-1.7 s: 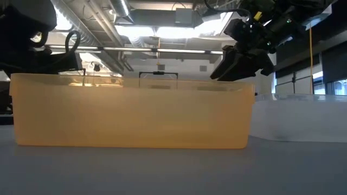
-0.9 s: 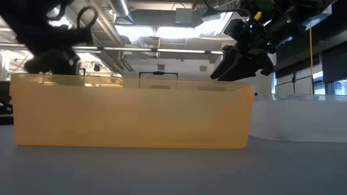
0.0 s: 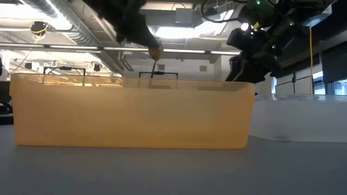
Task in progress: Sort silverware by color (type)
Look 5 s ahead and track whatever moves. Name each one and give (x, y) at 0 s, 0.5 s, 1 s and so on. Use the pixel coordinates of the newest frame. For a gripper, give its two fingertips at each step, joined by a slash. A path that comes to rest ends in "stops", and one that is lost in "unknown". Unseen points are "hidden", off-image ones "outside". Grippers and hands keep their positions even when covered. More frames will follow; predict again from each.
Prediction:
robot's left gripper: (157, 46)/(157, 46) (167, 67)/(167, 67) (170, 79)/(173, 78) (185, 49)/(186, 47) outside outside outside outside outside outside outside
robot's right gripper: (228, 91)/(222, 89) (231, 95)/(225, 92) (227, 93)/(223, 89) (240, 80)/(228, 82) outside/(310, 58) outside outside outside outside outside (293, 44)/(292, 44)

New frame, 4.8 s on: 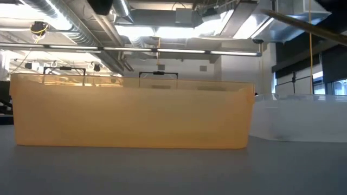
robot's left gripper: outside outside (162, 51)/(165, 51) (158, 77)/(160, 78) (158, 78)/(161, 78) (159, 69)/(161, 69) (131, 59)/(131, 56) (129, 63)/(129, 61) (124, 64)/(124, 62) (114, 61)/(113, 57) (106, 64)/(104, 61)
robot's right gripper: outside (237, 48)/(237, 48) (193, 60)/(193, 60) (188, 89)/(188, 89) (188, 108)/(188, 108) (193, 82)/(192, 82) (206, 67)/(205, 70) (221, 67)/(221, 69) (234, 59)/(234, 61) (236, 63)/(236, 66) (245, 62)/(243, 66)

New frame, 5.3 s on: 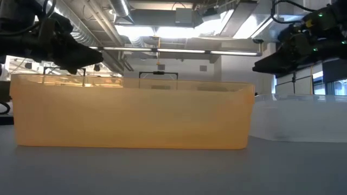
robot's left gripper: (103, 58)/(101, 55) (101, 60)/(100, 57) (101, 61)/(100, 58) (100, 59)/(98, 55) (93, 57)/(90, 53) (93, 54)/(89, 50) stops
robot's right gripper: (254, 64)/(252, 68) (261, 76)/(262, 81) (263, 76)/(263, 76) (265, 68)/(265, 68) stops

